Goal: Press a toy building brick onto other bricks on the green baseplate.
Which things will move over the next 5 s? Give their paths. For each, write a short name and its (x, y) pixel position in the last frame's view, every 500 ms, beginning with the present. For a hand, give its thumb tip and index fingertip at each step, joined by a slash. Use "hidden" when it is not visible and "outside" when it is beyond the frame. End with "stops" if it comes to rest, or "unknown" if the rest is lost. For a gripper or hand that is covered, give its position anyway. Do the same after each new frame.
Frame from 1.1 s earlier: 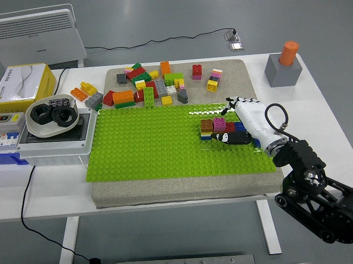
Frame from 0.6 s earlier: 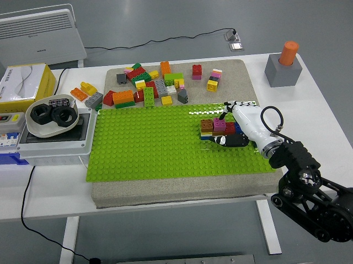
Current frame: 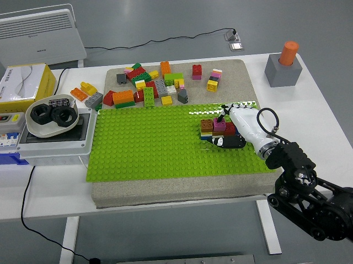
white and black robot hand: (208, 140)/(218, 121) (209, 139)/(220, 121) (209, 139)/(219, 122) (209, 140)/(219, 123) (209, 141)/(219, 123) (209, 138)/(219, 120) (208, 134)/(218, 116) (232, 103)/(246, 84) (245, 98)/(257, 80) (244, 97)/(257, 78) (238, 101)/(251, 80)

